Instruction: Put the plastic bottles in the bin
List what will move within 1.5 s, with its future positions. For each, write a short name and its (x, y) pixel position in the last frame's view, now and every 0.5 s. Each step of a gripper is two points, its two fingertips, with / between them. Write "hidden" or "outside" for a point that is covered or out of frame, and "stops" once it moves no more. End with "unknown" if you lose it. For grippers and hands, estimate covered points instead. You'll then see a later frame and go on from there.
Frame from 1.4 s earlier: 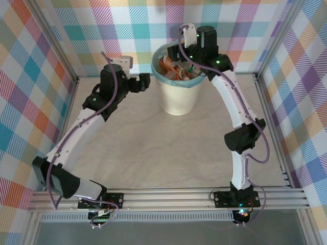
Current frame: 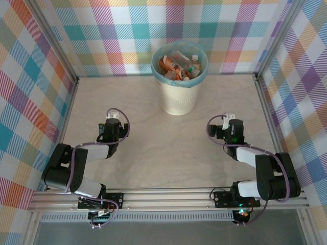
robot's right gripper: (212, 125)/(228, 124) (214, 119)/(229, 118) (218, 118)/(235, 118) (215, 119)/(231, 119)

